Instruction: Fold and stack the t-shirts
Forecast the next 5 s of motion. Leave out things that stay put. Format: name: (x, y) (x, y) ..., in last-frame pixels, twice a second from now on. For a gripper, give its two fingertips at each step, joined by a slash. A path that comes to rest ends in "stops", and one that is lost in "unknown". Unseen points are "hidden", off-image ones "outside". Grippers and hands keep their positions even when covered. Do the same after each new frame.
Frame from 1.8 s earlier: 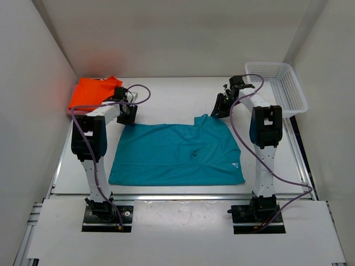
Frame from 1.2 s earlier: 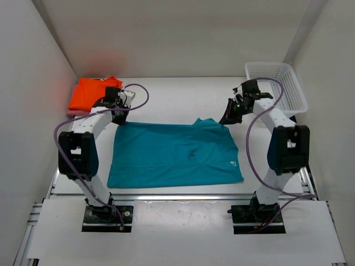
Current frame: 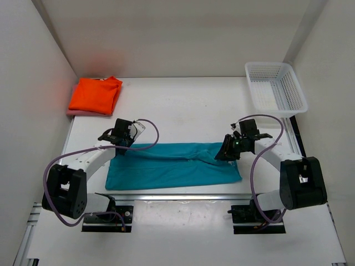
robot's left gripper: (118, 146)/(121, 148) (111, 150)/(116, 154) (111, 157)/(117, 162) (109, 158)/(115, 163) (127, 131)/(134, 138) (176, 150)/(181, 158) (194, 154)/(199, 164) (194, 165)/(196, 171) (192, 171)/(193, 176) (190, 167)/(192, 175) (180, 154)/(184, 170)
robot's right gripper: (216, 157)/(218, 158) (215, 144)/(216, 144) (199, 143)/(199, 143) (195, 164)/(195, 164) (199, 163)/(199, 163) (214, 152)/(214, 152) (212, 164)/(212, 164) (220, 166)/(220, 166) (220, 164)/(220, 164) (207, 171)/(207, 171) (209, 183)/(209, 183)

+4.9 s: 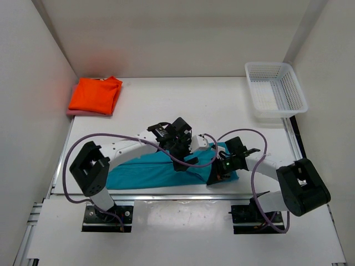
teal t-shirt: (172, 167) (170, 166) (168, 164) (167, 163) (166, 162) (165, 162) (165, 162) (166, 159) (166, 155) stops
robot's left gripper: (182, 154)/(186, 170) (158, 141)/(167, 154) (113, 143)/(128, 152) (106, 145)/(121, 152) (101, 144)/(117, 150) (101, 144)/(117, 150) (101, 145)/(117, 151) (101, 145)/(117, 151) (101, 145)/(117, 151) (96, 137)/(113, 143) (93, 143)/(109, 148)
robot's right gripper: (207, 183)/(207, 183) (220, 163)/(221, 163) (227, 153)/(231, 155) (225, 148)/(227, 149) (223, 145)/(226, 146) (221, 146)/(225, 148) (220, 145)/(221, 146) (221, 130)/(221, 130) (216, 121)/(219, 123) (219, 145)/(228, 148) (220, 155)/(227, 160)

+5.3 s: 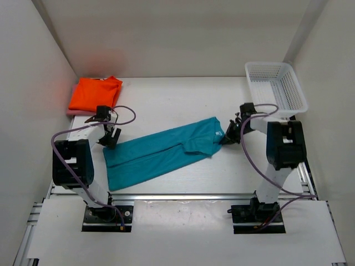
teal t-shirt: (162, 152) (174, 134) (178, 129) (178, 129) (178, 129) (178, 129) (186, 134) (189, 135) stops
robot's left gripper: (92, 142)/(108, 148) (99, 145)/(115, 150) (109, 146)/(125, 151) (112, 144)/(128, 148) (113, 151)/(129, 157) (113, 152)/(129, 158) (128, 152)/(137, 167) (153, 161)/(144, 174) (167, 163)/(157, 173) (173, 166)/(164, 174) (164, 179)/(164, 179)
robot's right gripper: (220, 144)/(220, 144) (204, 89)/(211, 91) (217, 101)/(228, 101) (196, 164)/(203, 165) (187, 172)/(194, 177) (183, 174)/(184, 175) (204, 177)/(204, 177) (208, 175)/(210, 177) (208, 181)/(210, 184) (210, 186)/(213, 189) (210, 186)/(213, 189)

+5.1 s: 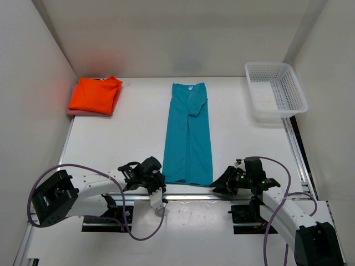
teal t-shirt: (189, 137) (189, 137) (189, 137) (189, 135) (189, 125) (189, 120) stops
robot's left gripper: (165, 179)/(165, 179) (166, 178)/(166, 178) (168, 177)/(168, 177) (168, 175)/(168, 175) (173, 141)/(173, 141) (170, 122)/(170, 122) (168, 122)/(168, 122) (162, 106)/(167, 116) (166, 137)/(166, 152) (164, 141)/(162, 156) (166, 141)/(166, 146)
robot's right gripper: (210, 185)/(213, 189) (212, 182)/(215, 186) (212, 186)/(213, 187) (212, 183)/(212, 183) (211, 147)/(211, 147) (212, 120)/(212, 120) (209, 118)/(209, 118) (212, 109)/(215, 111) (205, 132)/(212, 136) (205, 145)/(212, 150) (205, 145)/(212, 150)

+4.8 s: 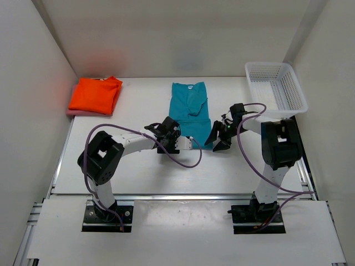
teal t-shirt: (189, 117) (187, 121) (183, 126) (183, 145) (182, 148) (182, 146) (183, 144) (184, 142) (184, 139) stops
robot's left gripper: (166, 138)/(165, 149) (167, 145)/(167, 145) (162, 154)/(162, 154) (150, 172)/(150, 172) (156, 157)/(156, 157) (156, 139)/(156, 139) (164, 129)/(164, 129) (164, 123)/(167, 126) (159, 120)/(165, 125) (160, 130)/(168, 136) (158, 134)/(166, 138)
robot's right gripper: (205, 145)/(213, 150) (208, 149)/(208, 149) (205, 152)/(205, 152) (205, 179)/(205, 179) (206, 167)/(206, 167) (206, 146)/(206, 146) (205, 136)/(205, 136) (210, 117)/(212, 119) (204, 135)/(204, 135) (205, 142)/(205, 142) (204, 141)/(204, 141)

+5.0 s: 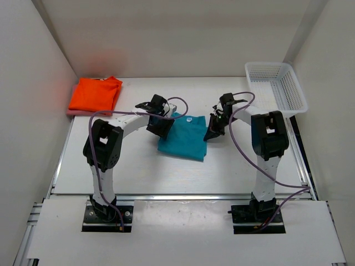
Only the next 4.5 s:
teal t-shirt: (184, 137) (184, 137) (184, 137) (187, 139) (179, 133) (149, 112) (125, 98) (109, 95) (101, 93) (100, 93)
robot's left gripper: (157, 134)/(166, 138) (153, 133)/(166, 140) (158, 143)/(171, 147) (167, 140)/(176, 142) (167, 139)/(167, 139) (133, 98)/(133, 98) (113, 89)/(113, 89) (91, 85)/(91, 85) (81, 85)/(81, 85) (71, 91)/(81, 93)
robot's right gripper: (204, 139)/(204, 139) (210, 131)/(214, 132) (204, 141)/(211, 144) (201, 141)/(207, 144) (205, 140)/(211, 143) (222, 127)/(228, 131) (222, 128)/(228, 132) (221, 129)/(227, 133) (218, 128)/(225, 132) (216, 130)/(223, 134)

